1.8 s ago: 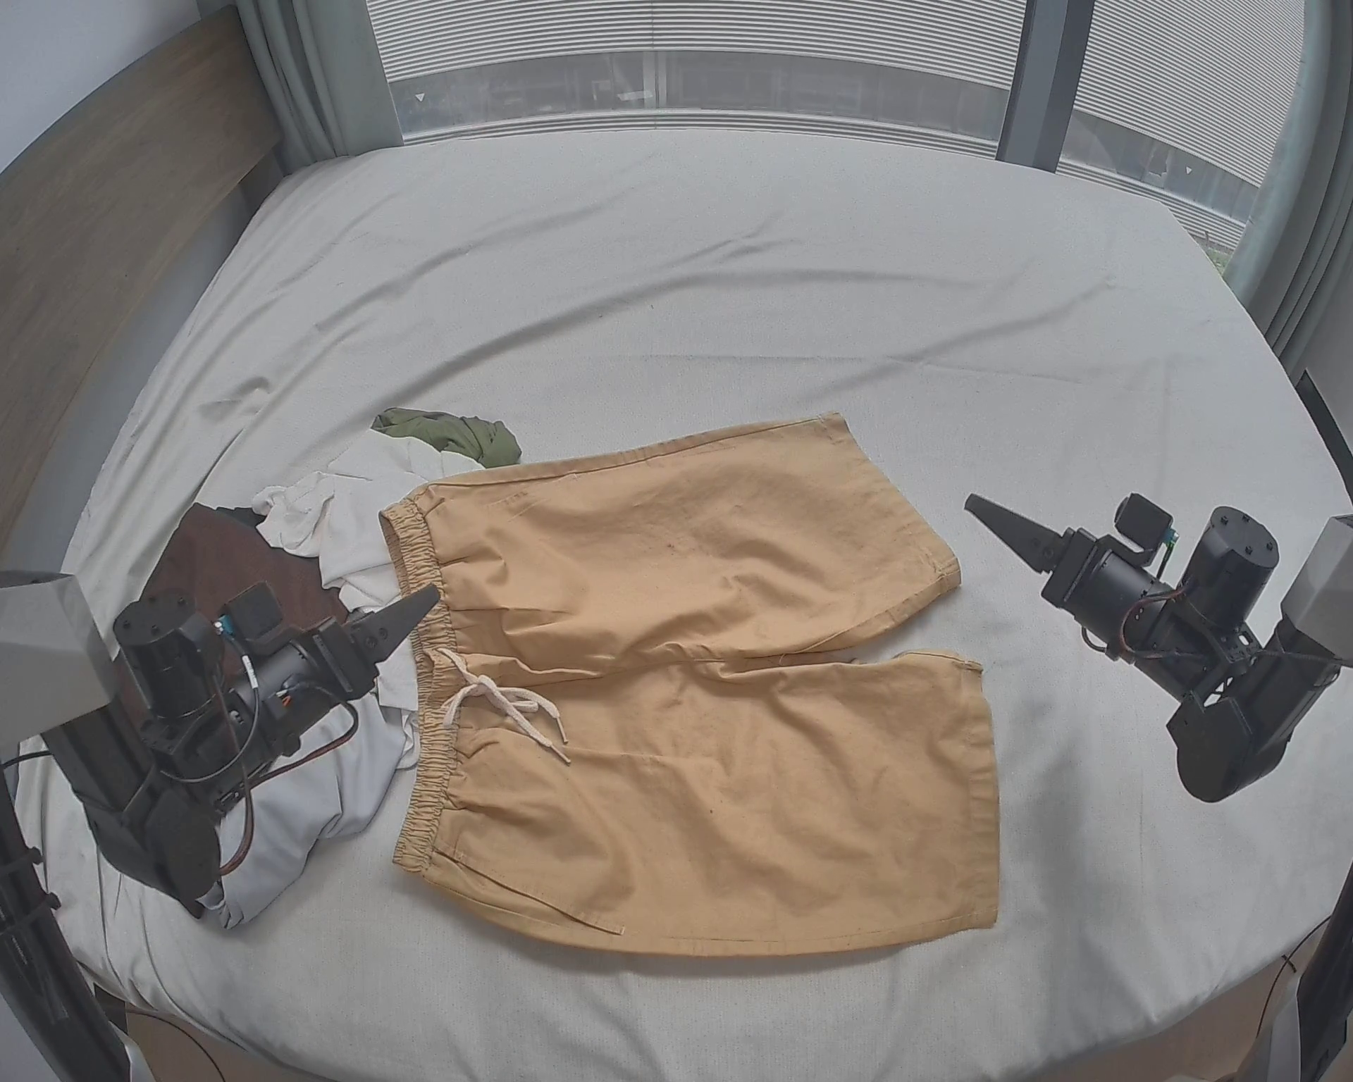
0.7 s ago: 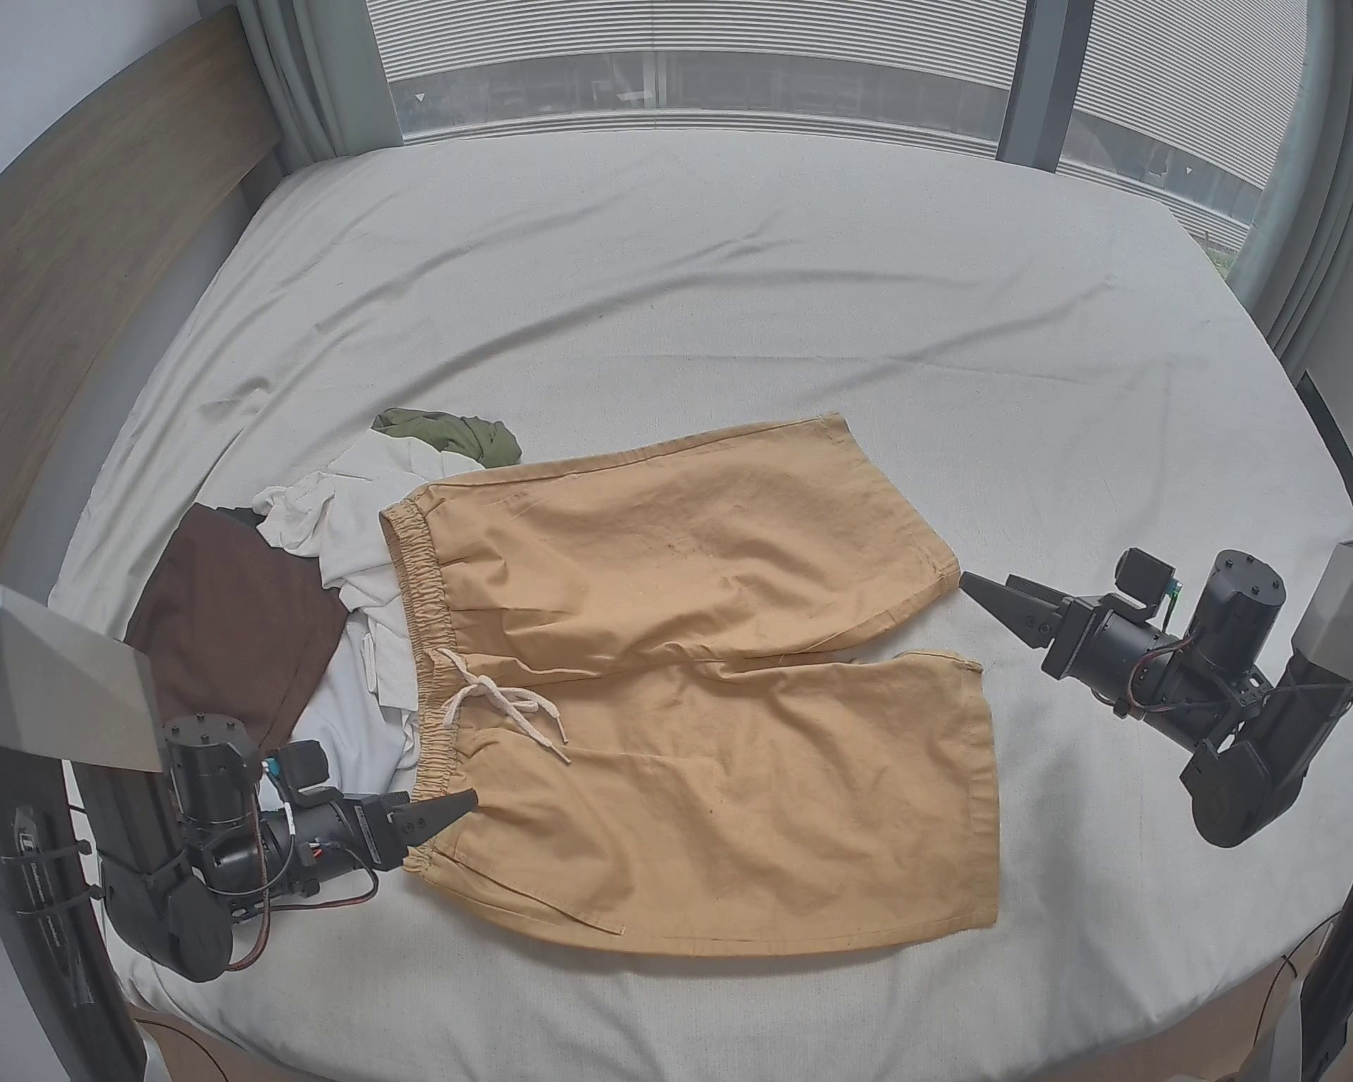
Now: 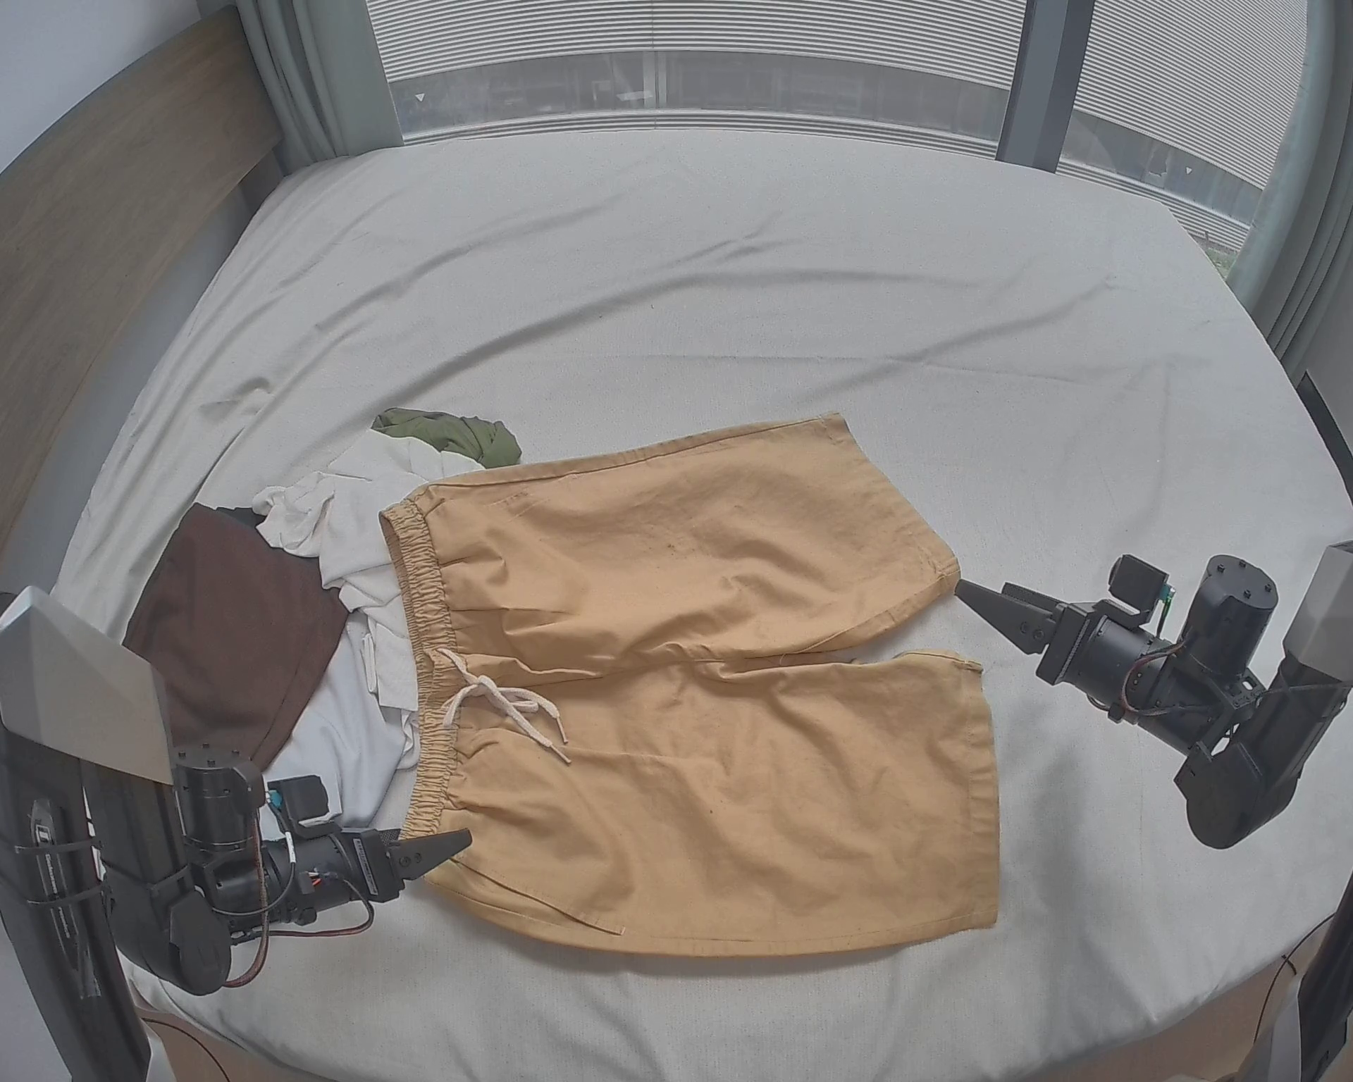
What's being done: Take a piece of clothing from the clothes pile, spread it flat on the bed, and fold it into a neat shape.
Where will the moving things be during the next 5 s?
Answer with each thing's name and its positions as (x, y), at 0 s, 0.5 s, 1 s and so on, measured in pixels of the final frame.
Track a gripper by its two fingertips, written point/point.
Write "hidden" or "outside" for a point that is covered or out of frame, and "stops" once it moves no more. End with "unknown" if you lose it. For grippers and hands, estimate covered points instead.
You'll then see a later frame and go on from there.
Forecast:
tan drawstring shorts: (689, 693) (690, 694) (691, 695) (691, 695) (691, 695) (691, 695) (691, 695) (693, 698) (698, 713) stops
robot's left gripper: (401, 838)/(466, 840) (402, 850)/(453, 852) (428, 848)/(433, 849) (441, 856)/(447, 857) (437, 857)/(442, 857) (437, 855)/(442, 855) (437, 853)/(442, 853) (439, 858)/(445, 859) (439, 907)/(445, 909) (435, 913)/(440, 915) (459, 856)/(464, 858)
robot's right gripper: (963, 581)/(1009, 583) (962, 585)/(1007, 587) (961, 660)/(1011, 654) (970, 834)/(1028, 815) (966, 906)/(1026, 880) (946, 925)/(1002, 899) (962, 915)/(976, 909) (971, 916)/(974, 915) (980, 936)/(983, 934) (985, 927)/(988, 925) (991, 850)/(994, 848)

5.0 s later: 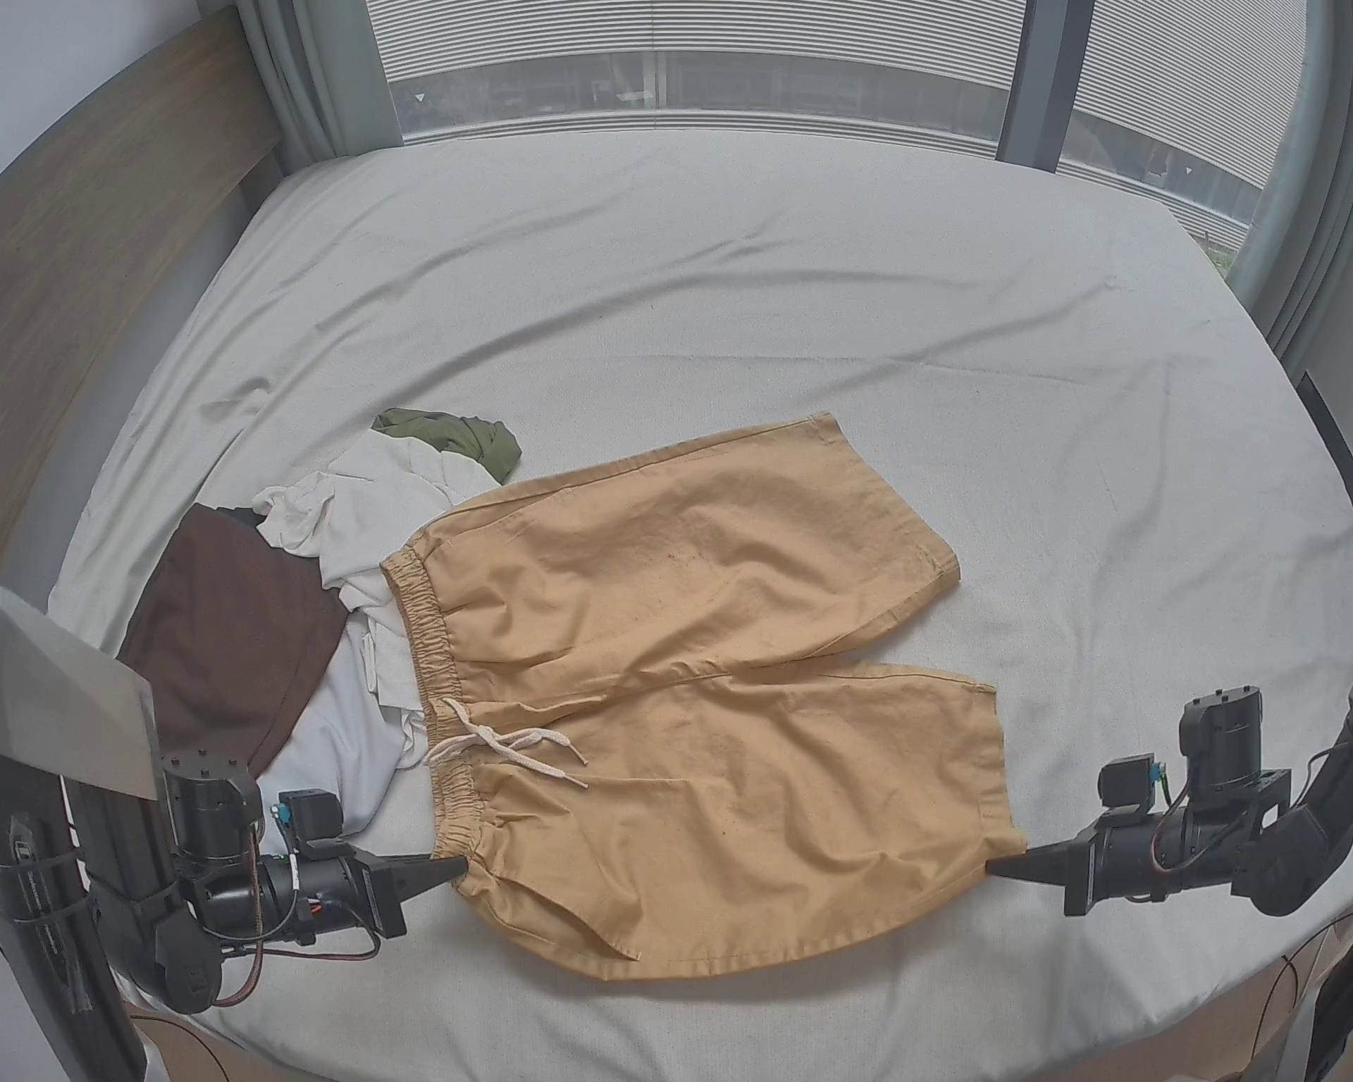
tan drawstring shorts: (702, 710) (699, 672) (699, 641) (709, 608) (715, 586) (716, 573) (710, 561) (701, 552) (695, 550) stops
robot's left gripper: (459, 856)/(464, 858) (463, 777)/(468, 778) (447, 721)/(451, 722) (424, 667)/(427, 665) (416, 636)/(420, 635) (412, 615)/(416, 613) (401, 593)/(405, 591) (393, 587)/(397, 584) (394, 571)/(398, 568) stops
robot's right gripper: (991, 850)/(994, 848) (1003, 727)/(1006, 727) (1020, 636)/(1023, 636) (1010, 557)/(1012, 558) (975, 461)/(977, 462) (939, 408)/(942, 409) (920, 371)/(923, 373) (891, 351)/(894, 353) (879, 356)/(882, 358) (869, 364)/(872, 365) (864, 371)/(867, 372)

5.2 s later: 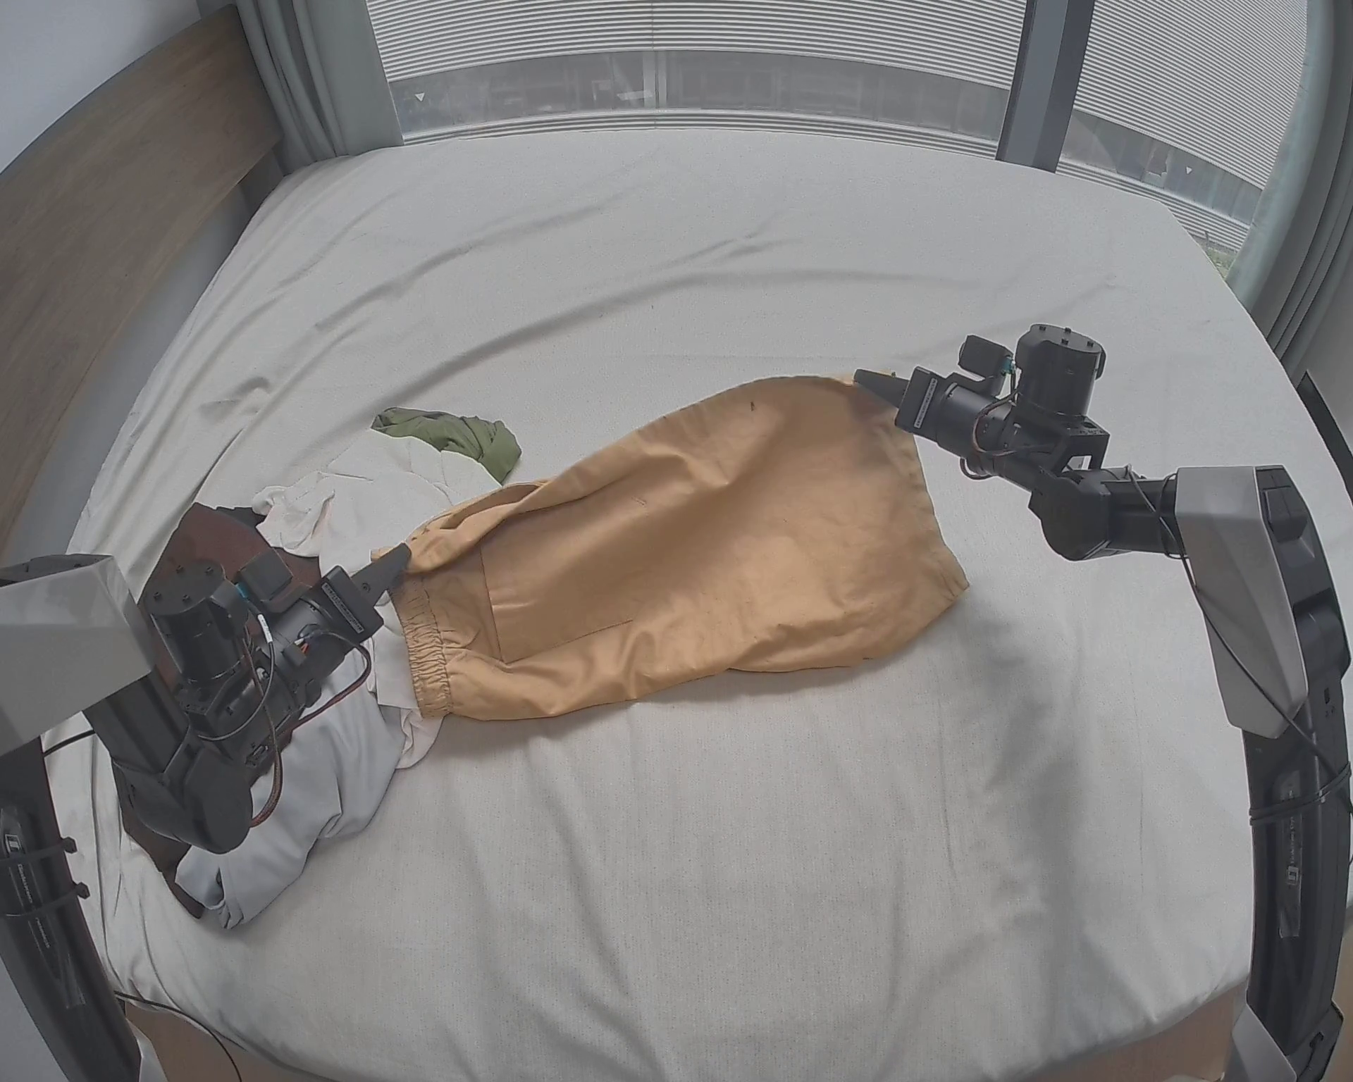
tan drawstring shorts: (687, 552) (676, 560) (670, 564) (670, 564) (670, 564) (670, 564) (670, 564) (673, 568) (677, 573) (681, 579) (705, 611)
robot's left gripper: (384, 565)/(407, 547) (340, 536)/(385, 486) (367, 557)/(412, 513) (416, 616)/(476, 601) (426, 635)/(488, 624) (426, 637)/(488, 626) (426, 637)/(488, 626) (425, 634)/(487, 622) stops
robot's right gripper: (857, 374)/(871, 379) (840, 370)/(898, 392) (861, 407)/(919, 431) (906, 540)/(960, 555) (894, 602)/(951, 619) (862, 605)/(916, 631) (829, 588)/(877, 618) (812, 580)/(855, 609) (830, 597)/(840, 604) (839, 618)/(842, 619) (864, 665)/(868, 666)

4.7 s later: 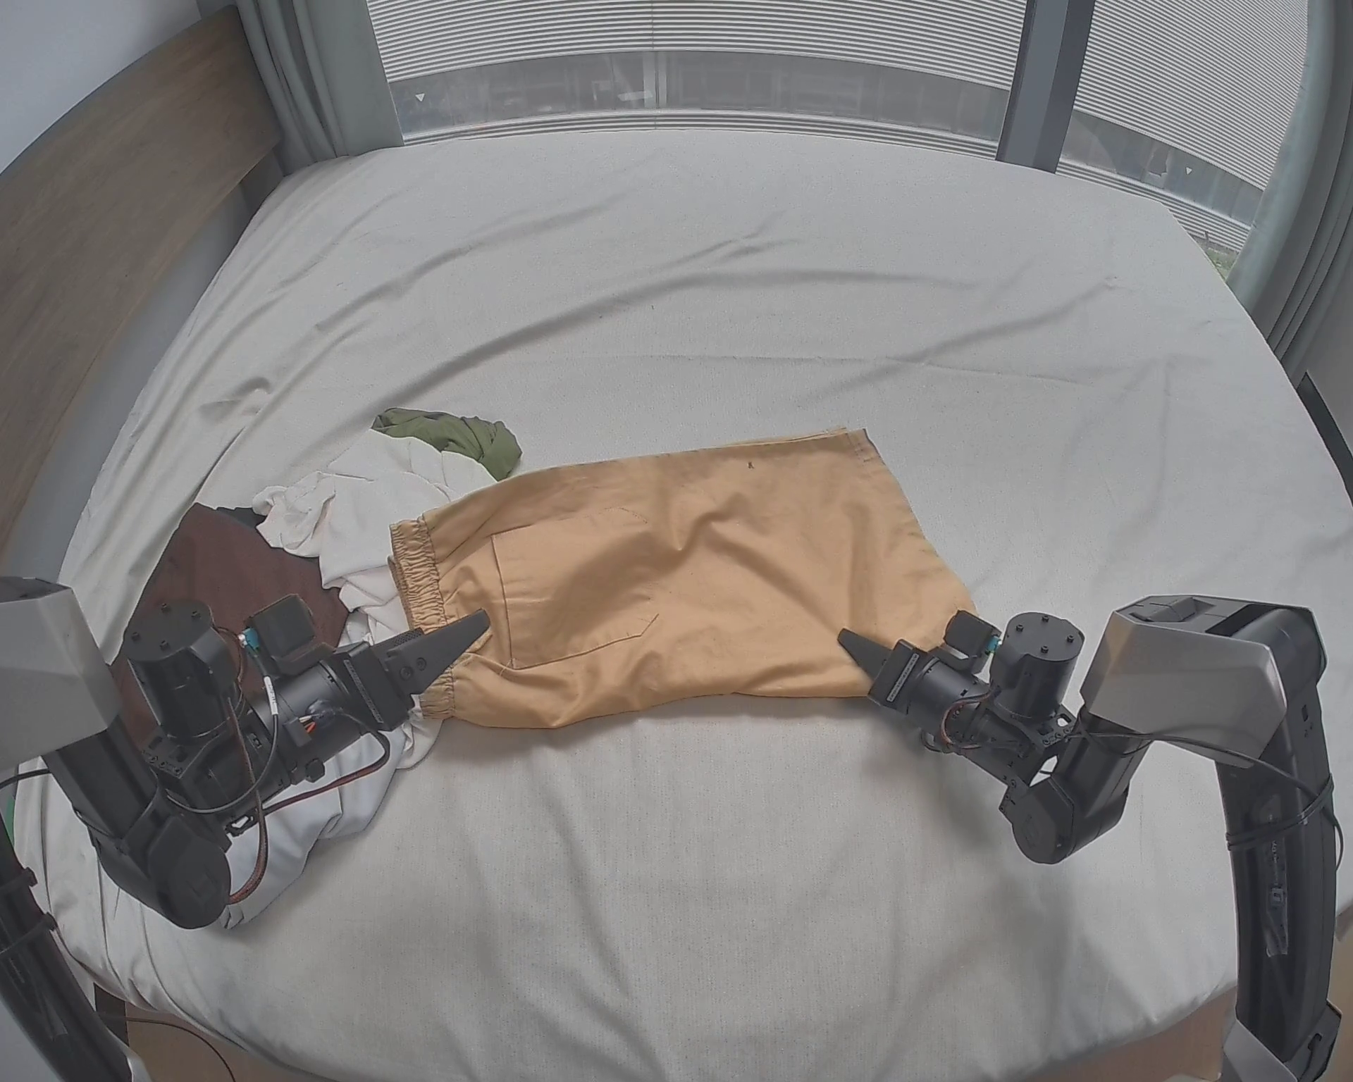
tan drawstring shorts: (683, 581) (719, 630) (756, 679) (775, 701) (790, 716) (805, 730) stops
robot's left gripper: (420, 632)/(482, 618) (419, 629)/(480, 615) (420, 630)/(480, 614) (421, 630)/(481, 614) (423, 630)/(484, 615) (424, 630)/(484, 615) (429, 635)/(490, 621) (444, 681)/(506, 669) (481, 751)/(546, 743) (508, 782)/(575, 775) (519, 784)/(584, 771)
robot's right gripper: (850, 635)/(852, 637) (875, 691)/(879, 692) (919, 765)/(923, 765) (971, 810)/(975, 810) (976, 806)/(983, 806) (999, 732)/(1066, 739) (1024, 616)/(1087, 630) (916, 597)/(980, 598) (893, 616)/(957, 612) stops

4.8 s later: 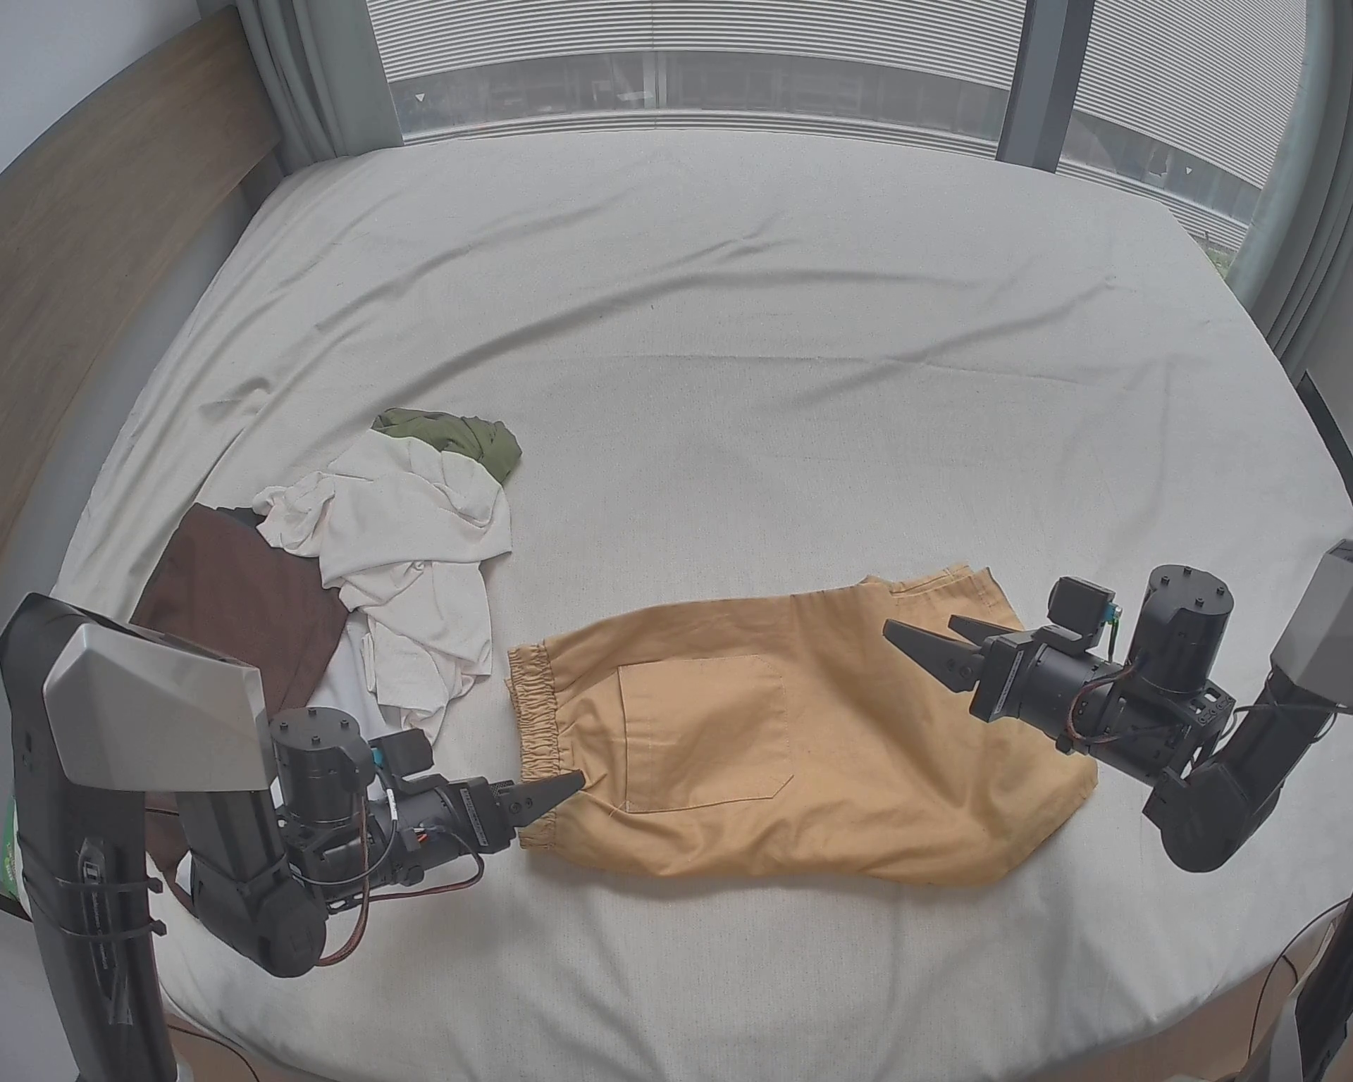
tan drawstring shorts: (808, 735) (808, 735) (808, 735) (803, 732) (790, 726) (749, 711) (731, 708) (722, 708) (715, 710) (723, 710) (749, 711)
robot's left gripper: (513, 784)/(579, 777) (532, 767)/(596, 744) (554, 767)/(615, 736) (584, 762)/(596, 755) (540, 718)/(548, 712) (493, 686)/(500, 679) (476, 683)/(483, 676) (475, 685)/(483, 679) (460, 684)/(467, 678) (490, 670)/(498, 665) (570, 657)/(579, 652)
robot's right gripper: (891, 620)/(955, 615) (889, 621)/(953, 616) (888, 622)/(951, 616) (883, 632)/(947, 625) (882, 641)/(947, 634) (876, 656)/(941, 648) (874, 658)/(938, 649) (872, 651)/(936, 640) (865, 653)/(929, 642) (861, 655)/(926, 642) (865, 639)/(929, 628)

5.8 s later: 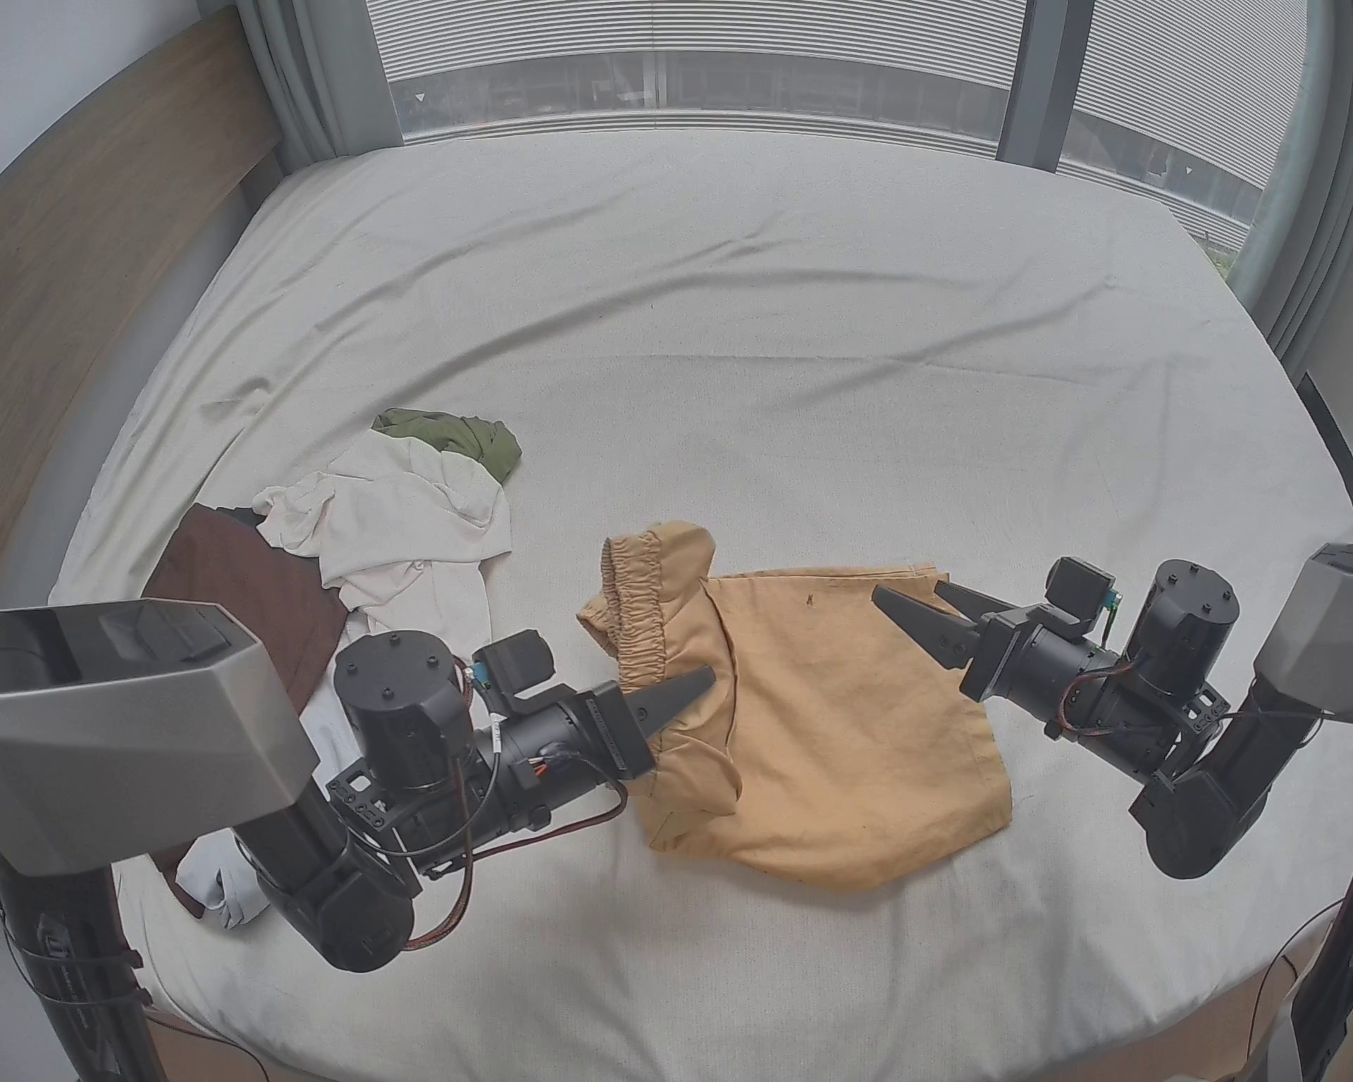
tan drawstring shorts: (797, 714) (824, 714) (838, 714) (844, 718) (849, 723) stops
robot's left gripper: (704, 679)/(715, 676) (784, 668)/(797, 665) (845, 667)/(858, 664) (878, 689)/(892, 687) (884, 700)/(905, 696) (845, 691)/(937, 674) (759, 660)/(852, 634) (585, 610)/(668, 581) (478, 601)/(553, 594) (460, 654)/(545, 691) (465, 713)/(549, 763)
robot's right gripper: (881, 582)/(942, 577) (889, 557)/(949, 554) (899, 531)/(957, 531) (907, 514)/(964, 516) (908, 513)/(964, 515) (908, 514)/(964, 516) (900, 527)/(957, 527) (891, 549)/(949, 547) (888, 569)/(947, 565) (886, 636)/(950, 626) (925, 740)/(993, 721)

